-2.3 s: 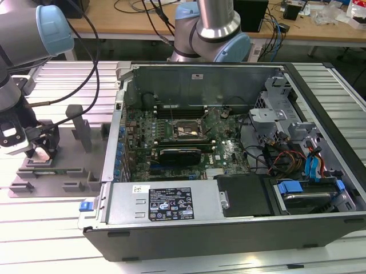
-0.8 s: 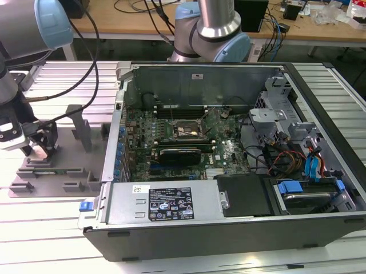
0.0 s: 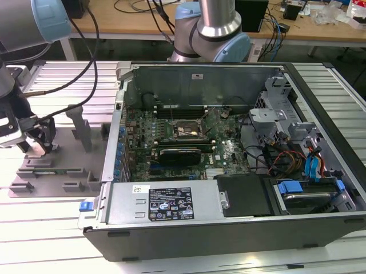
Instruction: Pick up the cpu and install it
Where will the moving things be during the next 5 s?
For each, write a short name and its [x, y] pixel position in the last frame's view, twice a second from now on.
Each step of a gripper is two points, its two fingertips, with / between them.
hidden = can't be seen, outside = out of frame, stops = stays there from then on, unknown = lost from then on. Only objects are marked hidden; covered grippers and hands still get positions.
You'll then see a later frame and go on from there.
silver CPU chip: [38, 149] [35, 146] [32, 142] [30, 139] [27, 135] [24, 132] [20, 127] [17, 122] [14, 118] [11, 114] [8, 109]
gripper: [51, 152]/[32, 152] [51, 152]/[32, 152] [49, 148]/[29, 148] [46, 144]/[26, 144] [42, 138]/[21, 138] [39, 134]/[18, 134] [36, 129]/[14, 129] [34, 126]/[12, 126] [31, 122]/[8, 121] [29, 118]/[6, 118] [25, 113]/[2, 113]

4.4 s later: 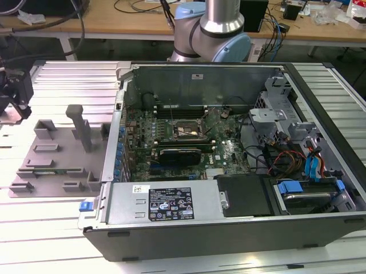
silver CPU chip: [12, 115] [9, 110] [6, 106] [3, 102] [1, 97] hidden hidden hidden [0, 84] [2, 84] [5, 84]
gripper: [29, 119]/[6, 119] [26, 114]/[3, 114] [23, 110]/outside [21, 106]/outside [17, 101]/outside [14, 96]/outside [10, 90]/outside [9, 89]/outside [13, 89]/outside [17, 89]/outside [27, 89]/[1, 89]

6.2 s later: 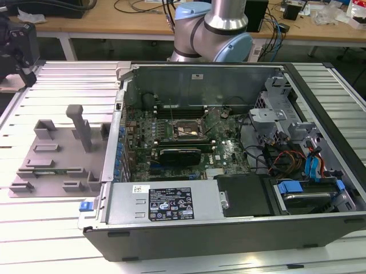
silver CPU chip: [12, 83] [17, 83] [21, 83] [26, 83] [30, 83] [34, 83] [41, 83] [45, 83] [50, 83] [54, 83] [58, 83]
gripper: [34, 89]/[9, 89] [39, 89]/[14, 89] [42, 89]/[17, 89] [47, 89]/[21, 89] [50, 89]/[25, 88] [54, 89]/[29, 88] [61, 89]/[36, 88] [66, 89]/[40, 88] [70, 88]/[45, 88] [74, 88]/[49, 88] [78, 88]/[53, 88]

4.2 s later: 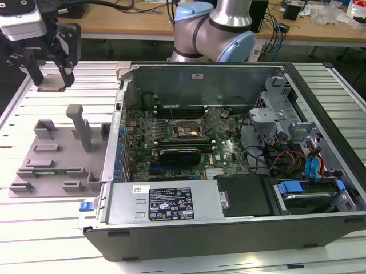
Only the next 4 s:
silver CPU chip: [52, 83] [56, 83] [61, 83] [67, 83] [71, 83] [74, 83] [80, 83] [85, 82] [90, 82]
gripper: [72, 88]/[47, 88] [76, 88]/[51, 88] [80, 88]/[55, 88] [85, 88]/[60, 88] [90, 88]/[65, 88] [93, 88]/[68, 88] [97, 88]/[72, 88] [102, 88]/[77, 88] [107, 88]/[82, 88]

